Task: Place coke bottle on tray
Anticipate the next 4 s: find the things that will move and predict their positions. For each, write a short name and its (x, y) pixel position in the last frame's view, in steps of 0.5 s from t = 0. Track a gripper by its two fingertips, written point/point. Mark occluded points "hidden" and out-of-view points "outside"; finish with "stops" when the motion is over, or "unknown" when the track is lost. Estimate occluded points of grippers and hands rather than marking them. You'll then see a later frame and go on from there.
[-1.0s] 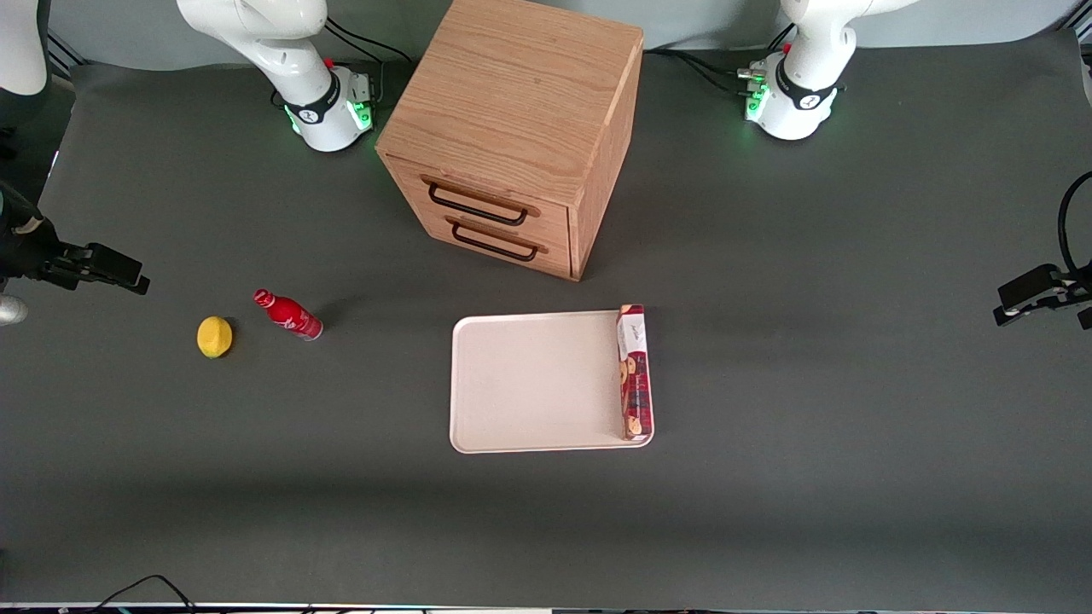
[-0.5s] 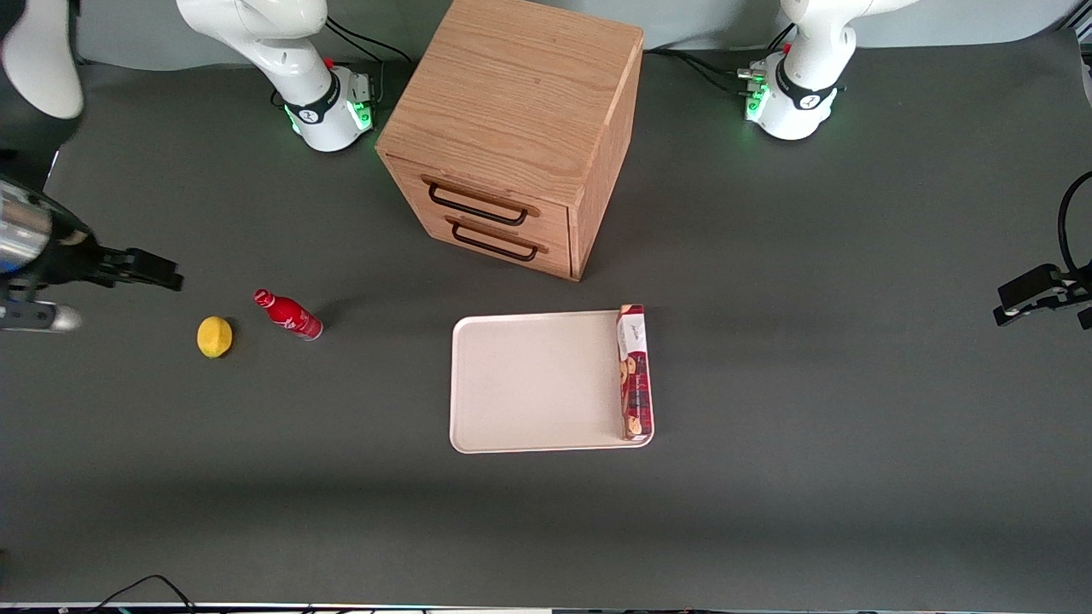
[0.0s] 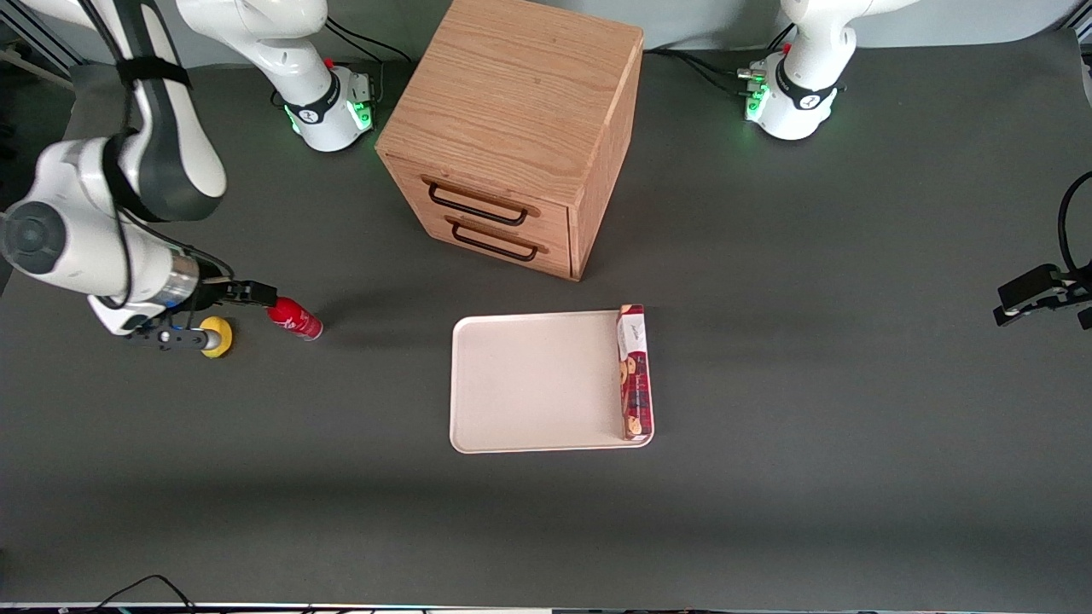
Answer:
red coke bottle: (290, 316) (290, 316) (279, 314) (255, 311) (354, 333) (452, 362) (471, 370) stops
gripper: (224, 300)/(273, 302) (257, 299)/(297, 301) (264, 301)/(281, 301) (197, 289)/(218, 289) (320, 310)/(341, 312) (443, 348)/(460, 354) (451, 357)/(475, 365) (345, 343)/(403, 355) (149, 279)/(216, 286)

